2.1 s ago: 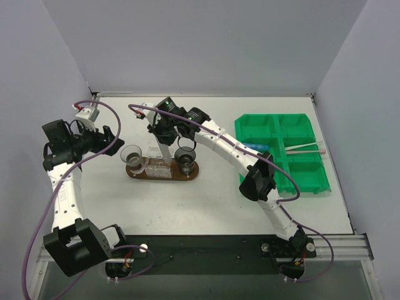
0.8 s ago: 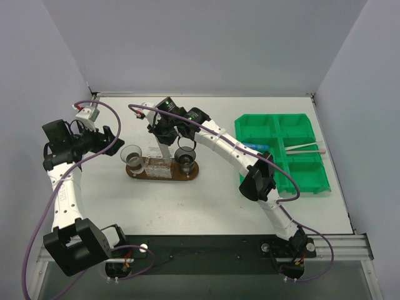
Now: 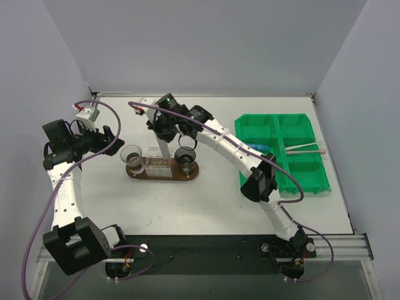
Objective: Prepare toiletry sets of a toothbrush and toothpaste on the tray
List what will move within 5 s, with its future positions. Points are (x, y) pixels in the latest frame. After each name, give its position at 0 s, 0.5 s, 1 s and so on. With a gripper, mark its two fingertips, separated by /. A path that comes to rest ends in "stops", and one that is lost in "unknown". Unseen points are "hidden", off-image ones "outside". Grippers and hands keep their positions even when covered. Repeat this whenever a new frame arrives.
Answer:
robot's right gripper: (159, 138)/(160, 136) (159, 138)/(160, 136) (160, 141)/(161, 138) (158, 142)/(162, 136) (164, 134)/(173, 121) (229, 126)/(241, 118) (240, 143)/(250, 133) (249, 150)/(256, 140) (248, 154)/(255, 145) (248, 151)/(255, 142) (250, 147)/(254, 142)

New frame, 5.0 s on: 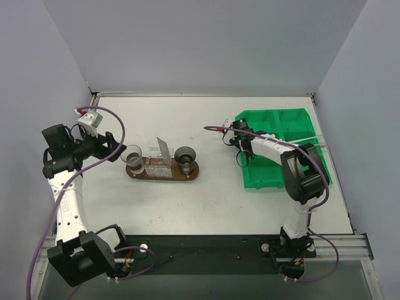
blue toothpaste tube: hidden hidden hidden hidden hidden (219, 122) (206, 129) (203, 138) (198, 146) (192, 156) (191, 162)
robot's left gripper: (109, 138)/(125, 146) (108, 139)/(125, 145) (108, 138)/(125, 145) (107, 134)/(125, 140) (100, 125)/(121, 132) (94, 122)/(117, 130) (102, 115)/(124, 127) (111, 115)/(130, 132) (122, 112)/(135, 133) (166, 124)/(169, 147) (185, 132)/(185, 156)
robot's right gripper: (250, 147)/(254, 142) (250, 148)/(252, 144) (249, 142)/(251, 140) (248, 121)/(250, 119) (236, 108)/(239, 105) (217, 121)/(220, 118) (206, 128)/(208, 125) (203, 138)/(205, 135) (200, 146)/(201, 143) (193, 156)/(194, 152) (192, 164)/(192, 160)

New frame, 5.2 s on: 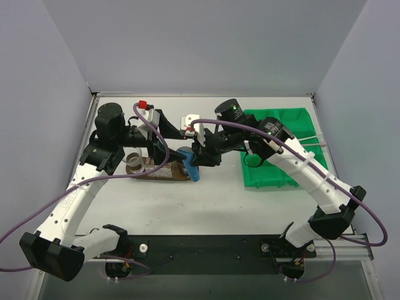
blue toothpaste tube: (190, 165) (189, 164) (190, 164) (189, 163) (175, 151) (153, 138) (144, 140) (143, 135) (147, 140) (150, 140) (151, 142)
robot's left gripper: (187, 137)/(186, 156) (188, 146)/(187, 159) (188, 152)/(187, 157) (188, 154)/(188, 154) (178, 143)/(178, 143) (141, 124)/(141, 124) (140, 131)/(140, 131) (140, 127)/(140, 127) (144, 131)/(144, 131) (145, 131)/(145, 131) (147, 134)/(147, 134)
robot's right gripper: (190, 164)/(191, 161) (190, 163)/(190, 159) (191, 163)/(191, 160) (192, 164)/(192, 156) (196, 162)/(199, 146) (203, 157)/(207, 142) (207, 154)/(213, 140) (210, 150)/(217, 138) stops

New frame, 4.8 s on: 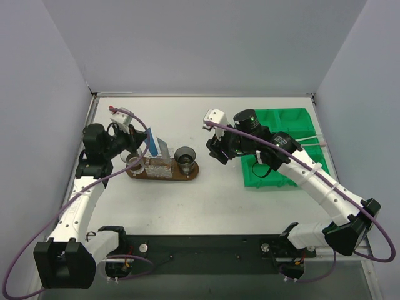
blue toothpaste tube: (151, 142) (152, 142) (151, 142) (151, 142) (151, 142) (152, 144) (153, 147) (154, 150) stops
robot's left gripper: (147, 133)/(147, 133) (147, 134)/(147, 134) (147, 134)/(147, 134) (147, 133)/(147, 133) (147, 133)/(147, 133) (148, 135)/(148, 135) (151, 138)/(151, 138) (152, 141)/(152, 141) (153, 144)/(153, 144) (151, 141)/(156, 145) (145, 135)/(156, 143)
robot's right gripper: (211, 153)/(217, 141) (211, 152)/(218, 140) (211, 153)/(217, 141) (211, 153)/(218, 141) (211, 153)/(218, 141) (211, 154)/(218, 142) (212, 154)/(218, 141) (212, 154)/(218, 142) (211, 154)/(218, 142) (211, 154)/(218, 142) (219, 147)/(227, 136)

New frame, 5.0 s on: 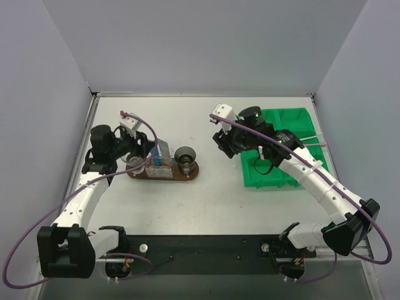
robot's left gripper: (144, 134)/(155, 142) (134, 125)/(150, 135) (133, 126)/(148, 138) (132, 122)/(147, 133) (132, 120)/(148, 132) (135, 124)/(149, 135) stops
robot's right gripper: (220, 147)/(228, 135) (259, 140)/(273, 131) (293, 142)/(309, 137) (307, 139)/(321, 134) (310, 142)/(323, 141) (311, 143)/(324, 145) (310, 147)/(323, 150) (311, 145)/(322, 148) (310, 143)/(321, 146) (309, 139)/(318, 143) (306, 138)/(315, 141)

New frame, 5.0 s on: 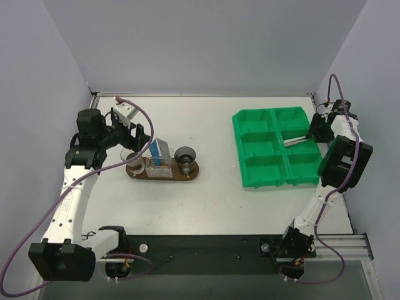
pink toothbrush: (304, 141) (302, 142) (303, 142) (307, 139) (307, 137) (308, 133) (289, 120) (273, 119) (247, 121) (227, 130) (221, 134)
robot's left gripper: (136, 125)/(150, 136) (136, 127)/(150, 138) (136, 128)/(150, 139) (136, 127)/(151, 139) (136, 127)/(151, 139) (137, 127)/(151, 138) (142, 125)/(156, 136) (158, 121)/(169, 132) (184, 111)/(192, 125) (213, 120)/(218, 134) (223, 122)/(226, 131)
robot's right gripper: (306, 138)/(315, 141) (304, 139)/(313, 143) (306, 139)/(312, 142) (307, 138)/(311, 140) (309, 134)/(313, 135) (311, 126)/(313, 126) (294, 109)/(296, 110) (276, 106)/(278, 106) (249, 109)/(251, 108) (227, 119)/(228, 117) (222, 123)/(223, 122)

